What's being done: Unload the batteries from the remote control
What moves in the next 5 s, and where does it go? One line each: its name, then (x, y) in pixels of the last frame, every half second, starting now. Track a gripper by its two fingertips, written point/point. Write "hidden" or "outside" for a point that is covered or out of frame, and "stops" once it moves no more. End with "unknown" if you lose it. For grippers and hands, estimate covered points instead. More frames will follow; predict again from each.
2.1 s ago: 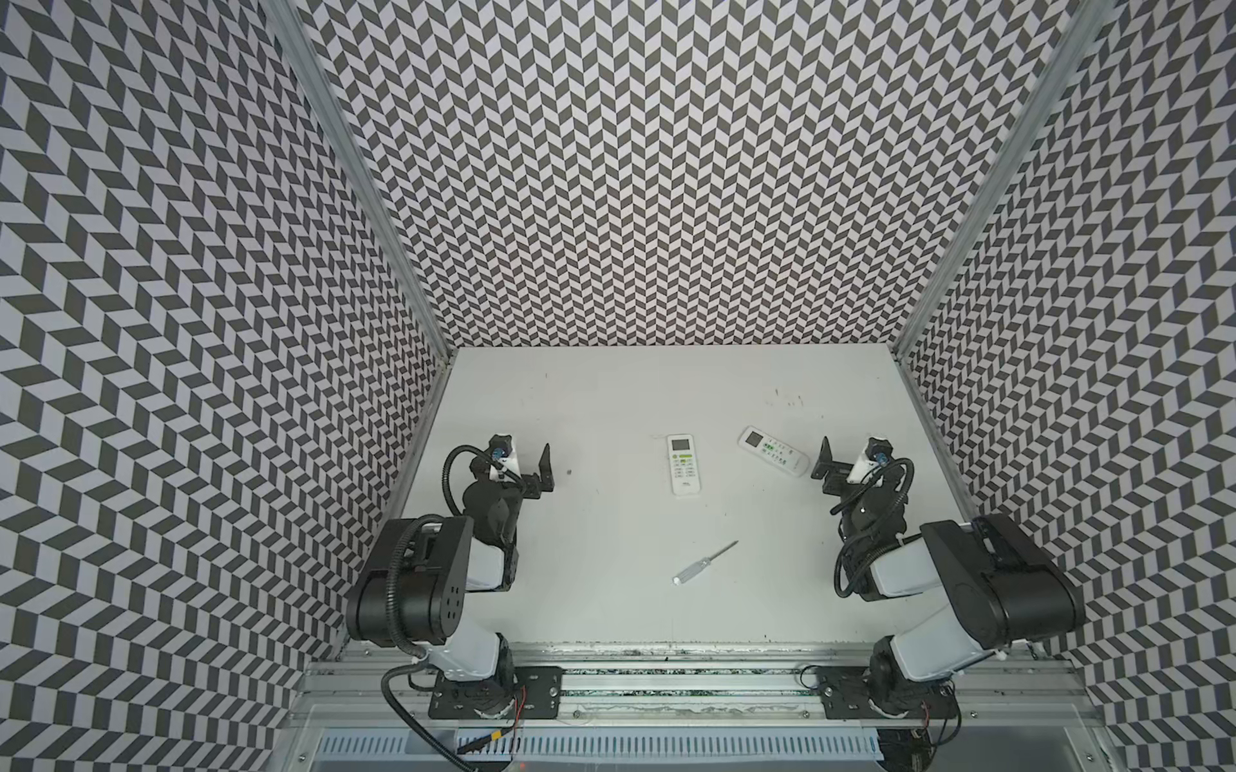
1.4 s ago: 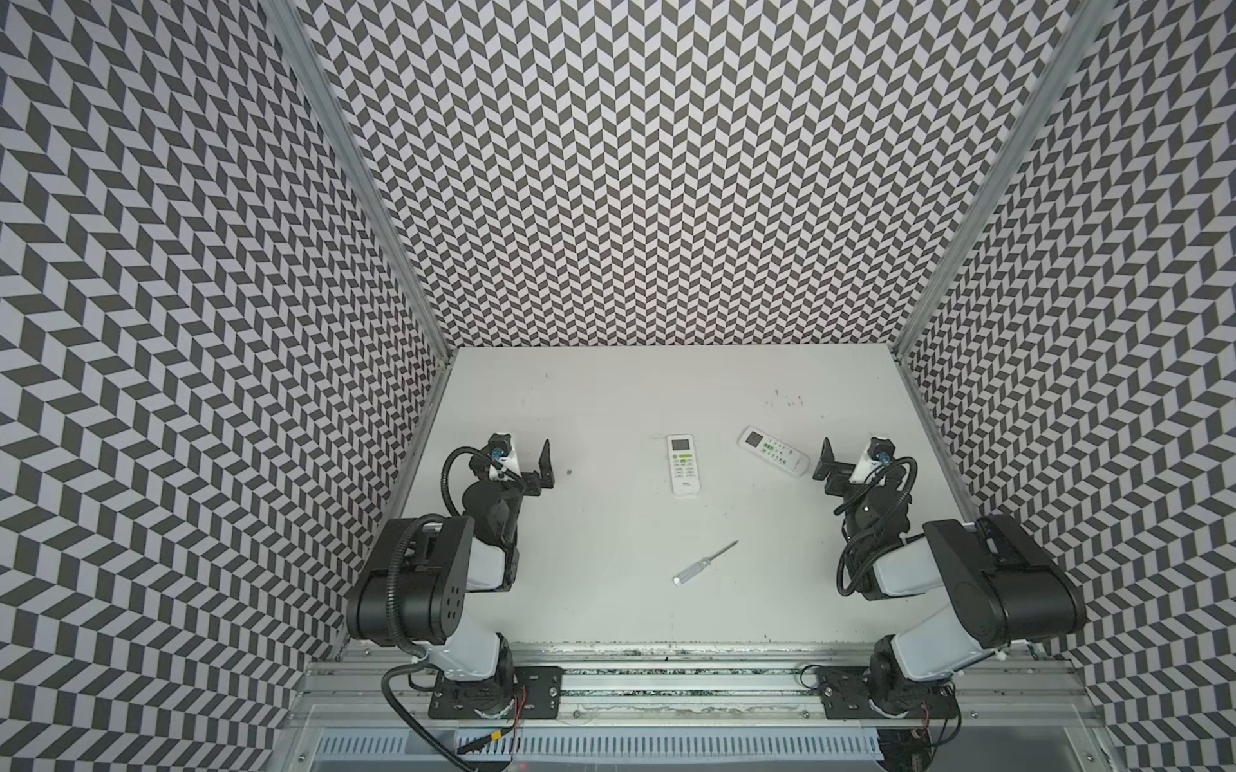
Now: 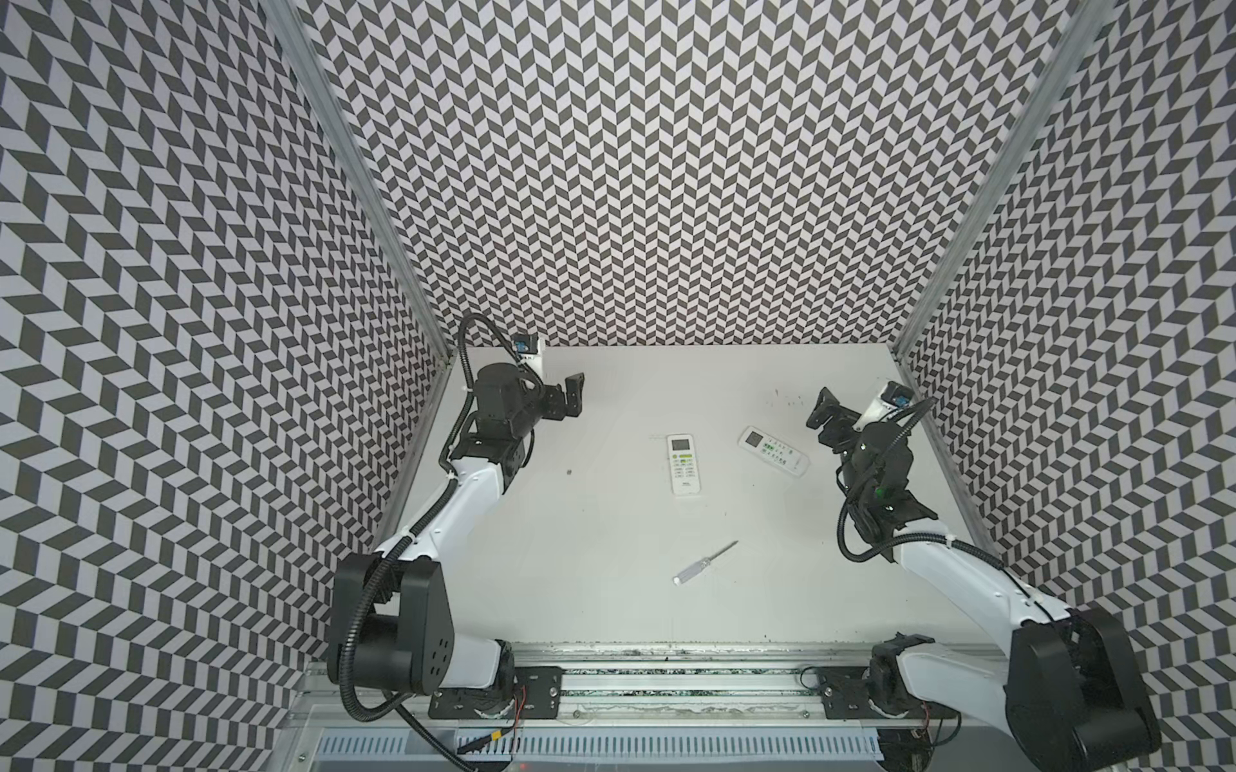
white remote control with green buttons: (682, 465) (682, 465) hidden hidden hidden hidden (691, 428) (692, 433) (692, 448) (688, 466) (681, 480)
left gripper: (583, 374)/(568, 378) (579, 394)/(562, 400) (569, 392)/(552, 397) (567, 395)/(549, 400) (569, 394)/(552, 400) (571, 394)/(553, 398) (590, 394)/(566, 391) (620, 416)/(591, 385) (629, 444)/(627, 387) (631, 462)/(651, 413) (636, 482)/(657, 445)
right gripper: (823, 388)/(850, 400) (730, 440)/(739, 427) (674, 473)/(694, 455) (651, 486)/(692, 480) (660, 491)/(695, 485) (671, 488)/(697, 484) (686, 468)/(708, 461) (693, 461)/(715, 447) (695, 478)/(719, 452) (691, 494)/(716, 462) (685, 507)/(708, 476)

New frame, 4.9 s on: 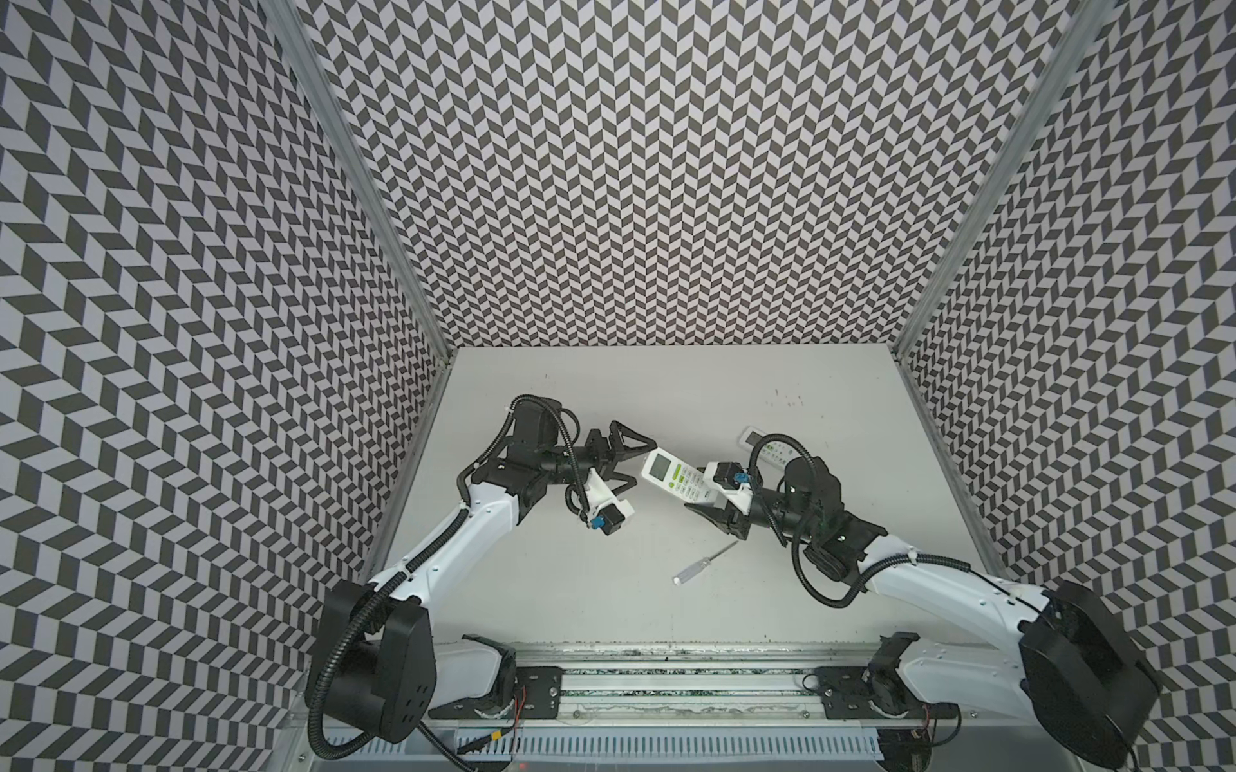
white remote control with green buttons: (682, 479) (676, 486) (666, 481) (665, 481) (660, 450) (648, 435) (640, 481) (638, 498) stops
small white battery cover: hidden hidden hidden hidden hidden (676, 425) (664, 471) (660, 489) stops
left gripper: (635, 482)/(657, 444) (637, 482)/(659, 450) (647, 479)/(657, 465) (644, 477)/(653, 465) (638, 449)/(646, 439) (636, 445)/(632, 434) (630, 494)/(625, 484) (628, 511)/(622, 500) stops
right gripper: (686, 506)/(709, 475) (682, 511)/(703, 479) (674, 508)/(695, 475) (670, 513)/(695, 468) (679, 497)/(705, 442) (695, 477)/(725, 435) (680, 498)/(703, 463) (670, 504)/(690, 475) (656, 504)/(674, 481) stops

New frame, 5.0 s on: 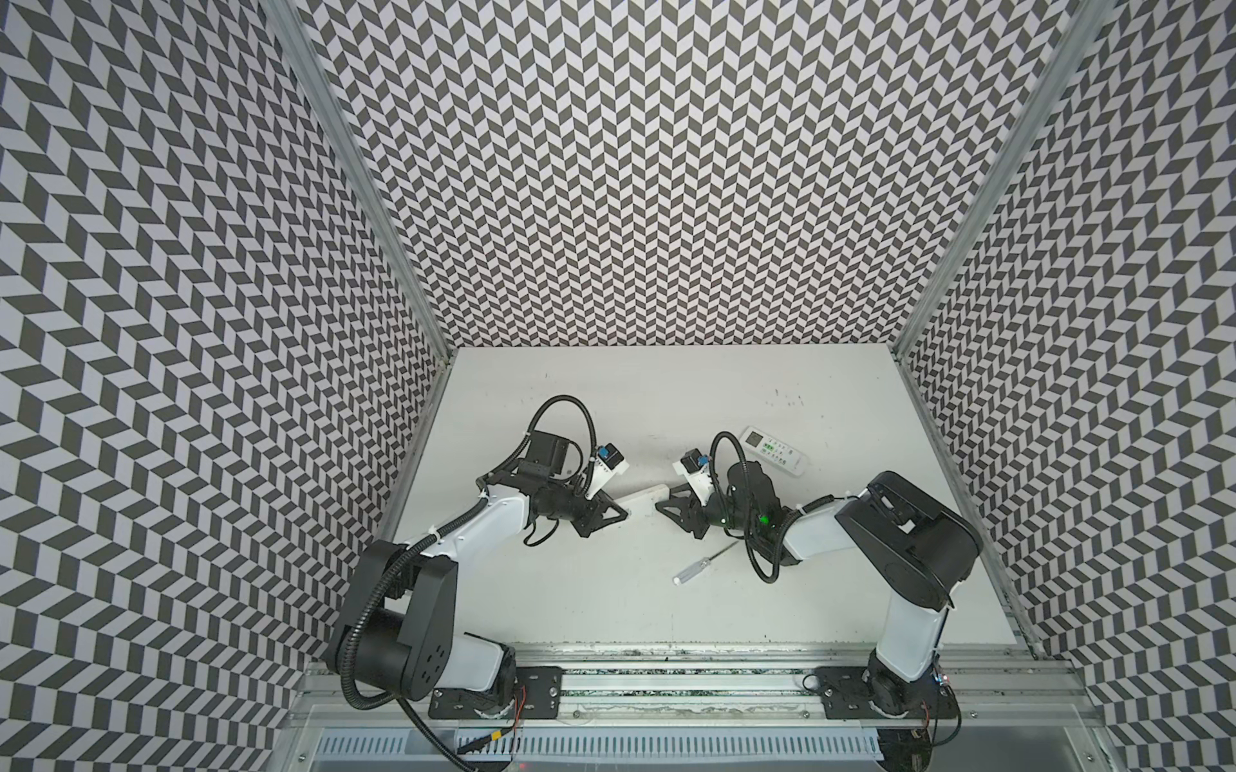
small white battery cover: (661, 494) (661, 493) (661, 492) (661, 492) (665, 492) (694, 489) (726, 484) hidden hidden hidden (763, 492)
left gripper: (628, 515)/(622, 504) (629, 515)/(622, 504) (628, 514)/(622, 502) (626, 512)/(620, 500) (629, 511)/(623, 500) (636, 510)/(630, 498) (644, 507)/(638, 495) (650, 503)/(640, 487) (646, 510)/(635, 493) (644, 525)/(628, 504) (648, 525)/(632, 504)
right gripper: (655, 506)/(670, 490) (653, 506)/(671, 489) (655, 503)/(672, 488) (658, 502)/(672, 488) (660, 502)/(673, 488) (686, 494)/(701, 485) (721, 485)/(736, 481) (747, 488)/(765, 484) (747, 488)/(770, 484) (714, 510)/(737, 504) (693, 542)/(716, 546)

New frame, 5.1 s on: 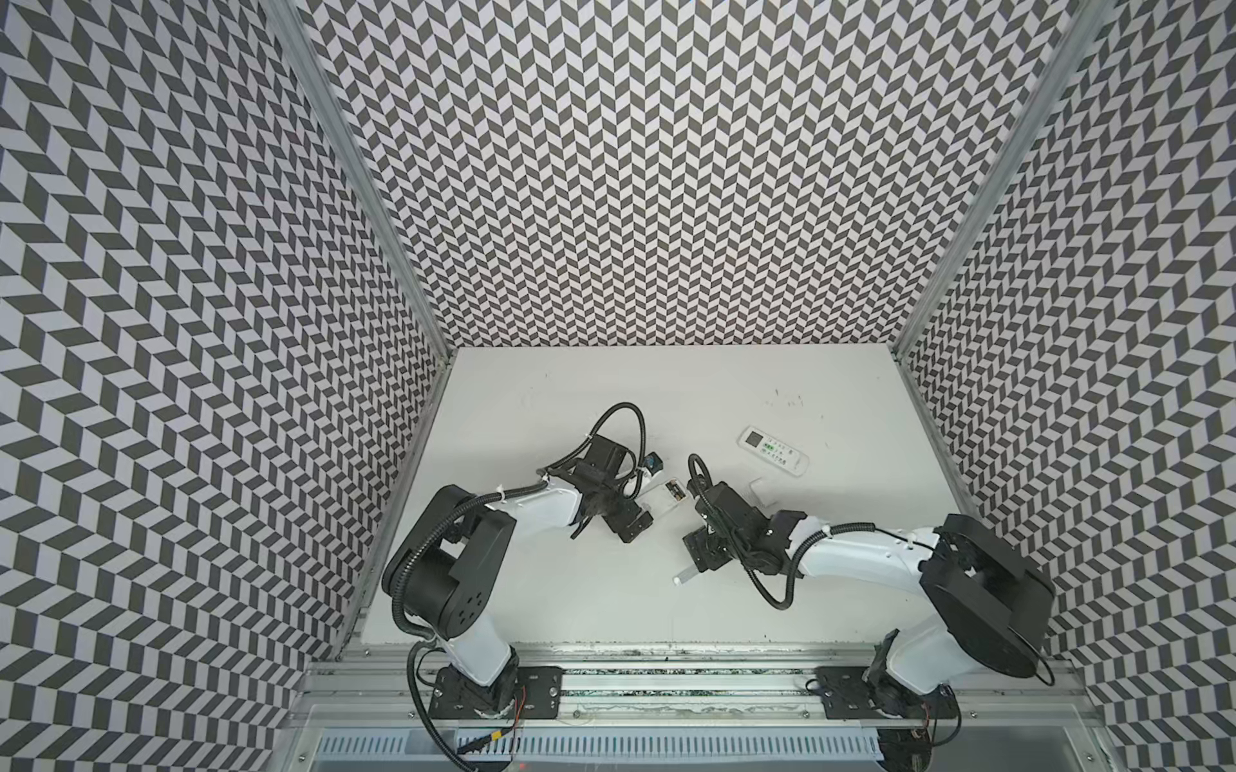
screwdriver with clear handle: (705, 562) hidden hidden hidden hidden hidden hidden (665, 496) (659, 496) (654, 494) (646, 476)
left gripper: (649, 525)/(633, 504) (643, 519)/(631, 498) (642, 510)/(633, 491) (643, 505)/(635, 488) (635, 492)/(625, 479) (614, 463)/(600, 455) (621, 473)/(607, 453) (635, 491)/(624, 460) (647, 498)/(642, 482) (643, 487)/(642, 482) (631, 467)/(631, 462)
right gripper: (688, 550)/(711, 558) (670, 564)/(691, 581) (683, 575)/(698, 589) (705, 582)/(714, 591) (713, 583)/(721, 590) (709, 578)/(717, 582) (694, 545)/(702, 542) (678, 513)/(686, 503) (670, 510)/(679, 501) (661, 509)/(676, 488) (664, 478)/(681, 457)

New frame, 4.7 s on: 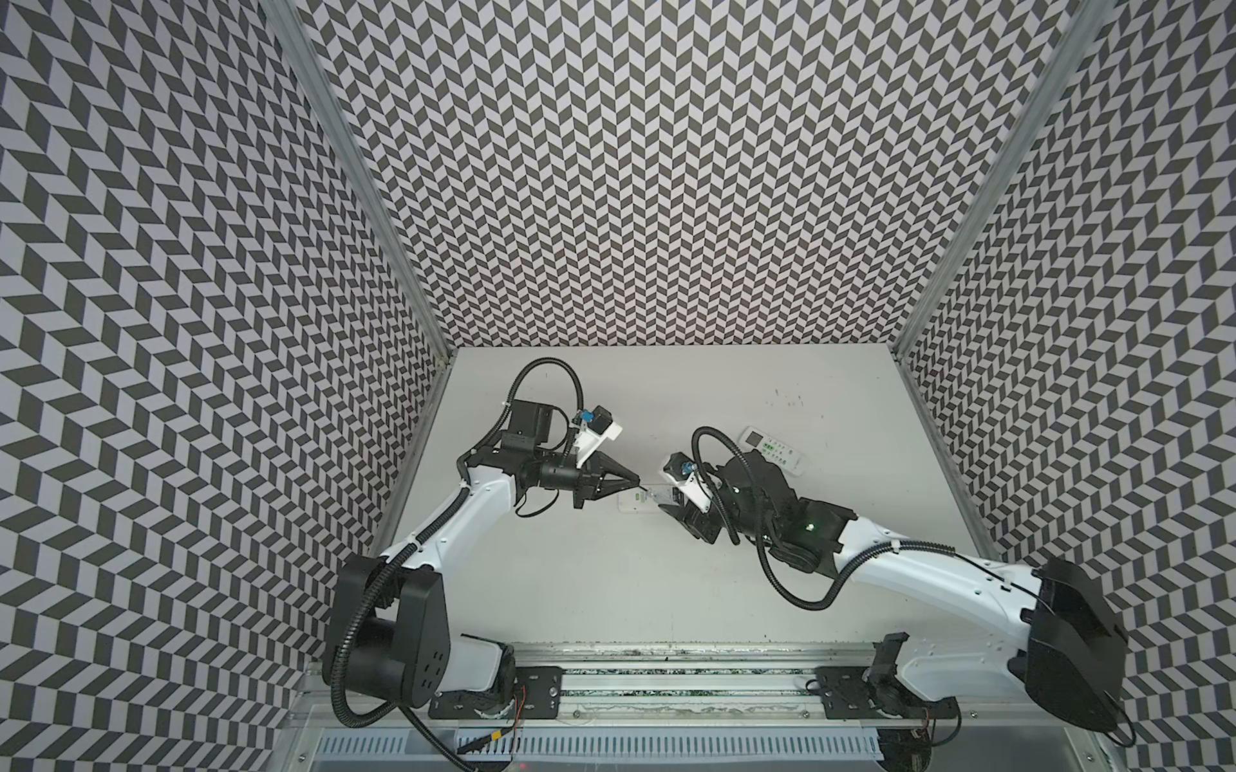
screwdriver with clear handle: (649, 490) (645, 467) (647, 450) (655, 455) (655, 455) (658, 454) (696, 429) (750, 432) (775, 459) (777, 468) (772, 482)
left gripper: (639, 482)/(639, 477) (625, 456)/(625, 452) (622, 438)/(622, 434) (635, 446)/(635, 440) (635, 446)/(635, 440) (639, 447)/(639, 438) (645, 448)/(633, 429) (658, 460)/(641, 447) (656, 489)/(645, 472) (652, 511)/(647, 483) (644, 523)/(641, 492)
right gripper: (659, 506)/(674, 479) (668, 460)/(686, 443) (664, 444)/(672, 432) (655, 446)/(661, 438) (643, 455)/(647, 448) (645, 454)/(649, 448) (695, 435)/(698, 429) (749, 440)/(754, 432) (774, 471)/(782, 462) (780, 482)/(788, 472) (774, 494)/(781, 483)

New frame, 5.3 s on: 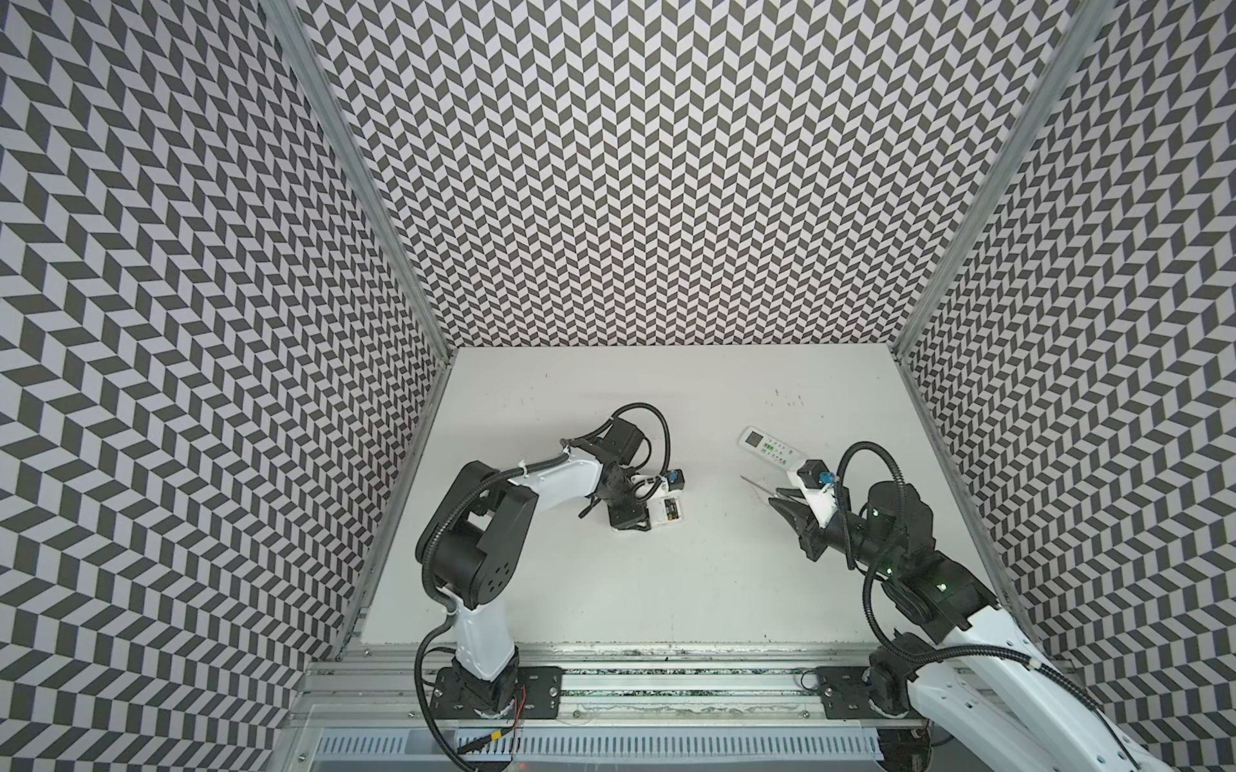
white remote control with green buttons: (649, 511) (645, 558) (645, 567) stops
screwdriver with clear handle: (769, 492) (736, 550) (712, 571) (704, 572) (704, 575) stops
left gripper: (639, 529)/(637, 498) (633, 575)/(633, 544) (635, 583)/(635, 554) stops
right gripper: (769, 502)/(776, 490) (738, 556)/(744, 546) (712, 577)/(716, 567) (702, 576)/(706, 568) (703, 580)/(706, 571) (705, 587)/(709, 577) (701, 585)/(704, 575) (699, 585)/(703, 576) (698, 587)/(702, 578) stops

